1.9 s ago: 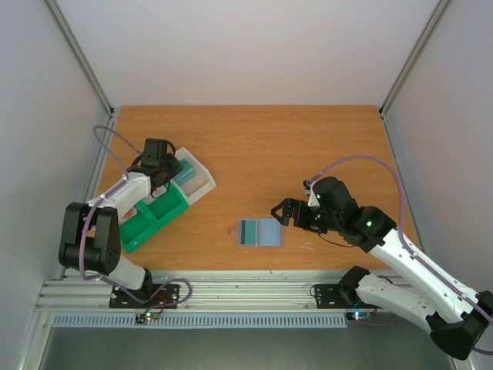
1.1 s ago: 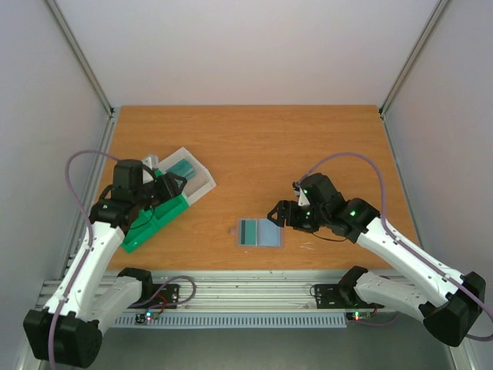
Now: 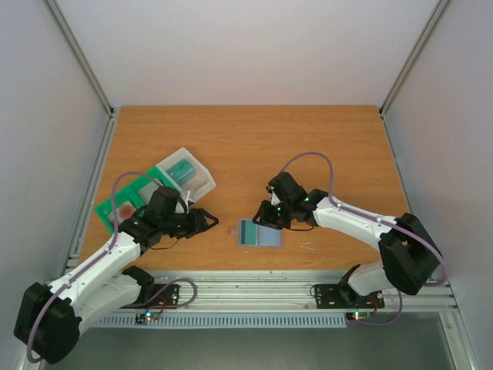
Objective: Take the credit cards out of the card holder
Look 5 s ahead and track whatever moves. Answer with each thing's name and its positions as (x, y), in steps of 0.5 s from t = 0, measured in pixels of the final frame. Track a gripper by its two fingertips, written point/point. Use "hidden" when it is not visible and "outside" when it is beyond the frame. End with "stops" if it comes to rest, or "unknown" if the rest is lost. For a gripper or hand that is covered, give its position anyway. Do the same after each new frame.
card holder with blue sleeves: (260, 232) (260, 232) (251, 235) (250, 237) (252, 237) stops
teal credit card: (248, 232) (248, 232) (240, 236) (239, 238) (241, 238) (243, 238) stops
robot's left gripper: (208, 225)/(218, 221) (212, 226)/(220, 221) (212, 224)/(219, 220) (217, 228)/(225, 224) (226, 227)/(232, 223) (230, 230)/(235, 227) (231, 232)/(232, 232) stops
robot's right gripper: (253, 221)/(259, 223) (251, 228)/(256, 229) (241, 232)/(247, 232) (241, 236)/(246, 236) (245, 237)/(248, 237) (245, 237)/(250, 238) (245, 237)/(250, 237) (245, 237)/(250, 238) (245, 237)/(250, 238) (249, 238)/(249, 238) (252, 236)/(252, 236)

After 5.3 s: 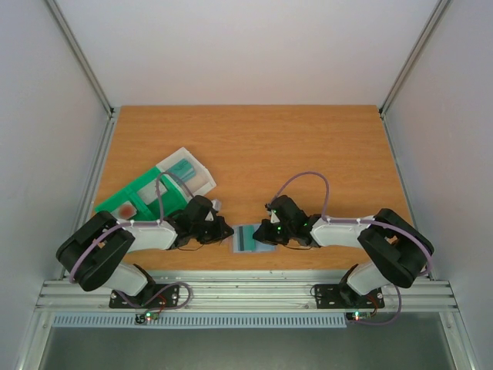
teal credit card: (247, 238) (246, 238) (252, 238) (259, 237) (266, 231) (256, 223) (243, 224) (236, 221) (233, 216) (233, 210) (227, 205)
robot's left gripper: (231, 232)/(233, 232) (231, 232)/(232, 232) (228, 232)/(229, 232) (224, 229)/(225, 228) (218, 224)/(227, 221) (215, 211)/(225, 204) (219, 214)/(223, 202) (222, 221)/(225, 209) (226, 217)/(227, 213) (227, 215)/(227, 215) (222, 213)/(222, 213)
robot's right gripper: (253, 236)/(254, 236) (250, 236)/(252, 236) (254, 235)/(254, 235) (263, 237)/(263, 237) (270, 231)/(270, 231) (263, 220)/(263, 220) (247, 225)/(247, 225) (238, 223)/(238, 223) (236, 222)/(236, 222) (238, 222)/(242, 215) (244, 224)/(267, 199)

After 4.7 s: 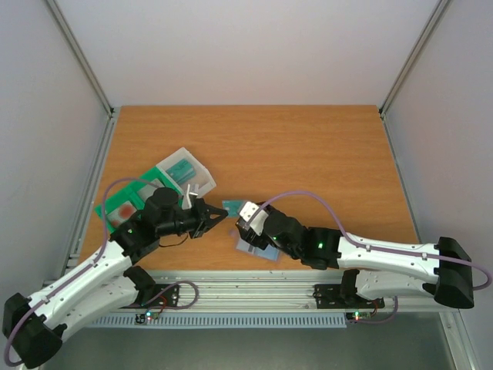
teal credit card: (233, 208) (223, 203) (199, 184) (185, 171) (184, 170) stops
robot's left gripper: (226, 213)/(226, 213) (215, 210)/(215, 210) (195, 193)/(196, 193) (180, 179)/(180, 179) (180, 172)/(180, 172) (177, 168)/(177, 168) (174, 172)/(175, 171) (172, 172)/(174, 170) (170, 172)/(177, 167) (167, 173)/(180, 165) (191, 193)/(203, 188)
robot's right gripper: (237, 225)/(250, 205) (250, 223)/(275, 201) (250, 225)/(277, 207) (251, 224)/(278, 207) (255, 223)/(283, 206) (258, 222)/(286, 206) (259, 222)/(287, 206) (262, 220)/(291, 205) (267, 216)/(295, 203) (263, 217)/(293, 208) (264, 228)/(292, 220)

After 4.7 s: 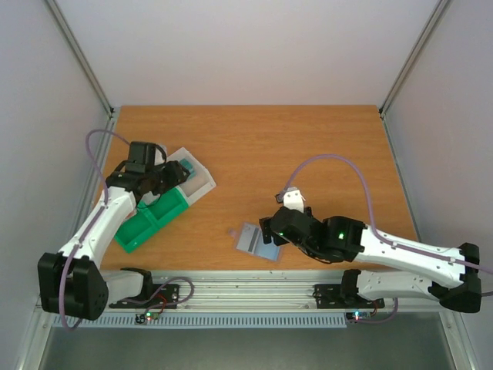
robot's left gripper: (176, 180)/(188, 172) (203, 207)/(215, 202) (221, 227)/(233, 224) (228, 232)/(238, 228) (226, 233)/(236, 228) (226, 233)/(236, 228) (230, 230)/(239, 225) (232, 233)/(238, 229) stops
robot's right gripper: (261, 221)/(291, 213) (268, 230)/(290, 227) (274, 239)/(288, 239) (269, 235)/(278, 236) (270, 230)/(276, 230) (262, 234)/(262, 234) (262, 240)/(262, 240) stops

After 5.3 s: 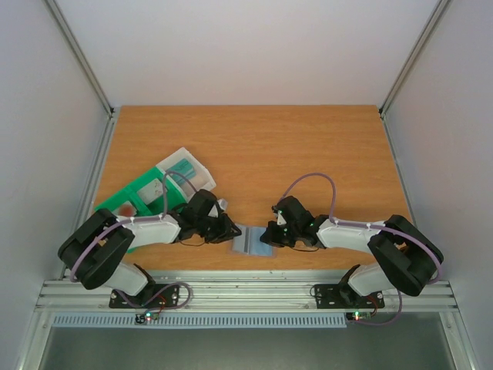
white patterned credit card: (243, 239) (249, 240) (249, 240) (251, 240) stops
robot's left gripper: (237, 235)/(241, 233) (245, 233)/(251, 230) (246, 233)/(252, 231) (253, 232)/(258, 231) (252, 233)/(258, 231) (246, 233)/(252, 232) (240, 236)/(246, 234) (242, 237)/(247, 235) (244, 237)/(249, 235) (247, 236)/(250, 235) (249, 236)/(249, 236)
robot's right gripper: (261, 239)/(261, 239) (261, 239)/(261, 239) (261, 237)/(264, 238) (256, 237)/(262, 239) (256, 238)/(262, 240) (263, 234)/(271, 236) (262, 235)/(267, 236) stops

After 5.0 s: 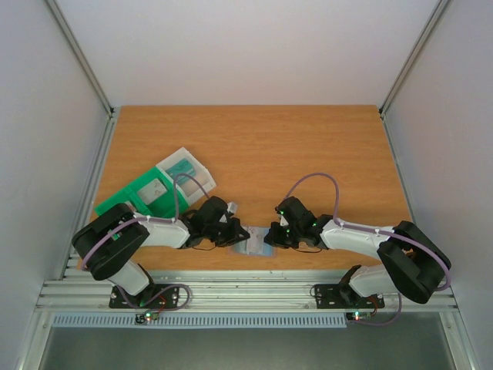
white patterned credit card: (254, 240) (251, 238) (245, 235) (248, 241) (250, 250) (252, 252) (250, 248) (249, 237) (247, 220) (245, 202) (244, 201)
robot's left gripper: (249, 236)/(249, 236) (248, 232)/(248, 232) (239, 230)/(239, 230) (243, 233)/(243, 233) (245, 242)/(245, 242) (246, 244)/(246, 244) (244, 241)/(247, 245) (223, 215)/(234, 221) (227, 214)/(235, 214) (233, 211)/(236, 210) (233, 207)/(233, 207)
robot's right gripper: (265, 240)/(267, 240) (267, 239)/(269, 240) (269, 228)/(272, 228) (262, 232)/(271, 228) (258, 237)/(266, 232) (257, 241)/(260, 239) (256, 241)/(256, 241) (259, 221)/(259, 221) (261, 193)/(261, 193) (258, 192)/(258, 192) (256, 195)/(258, 196)

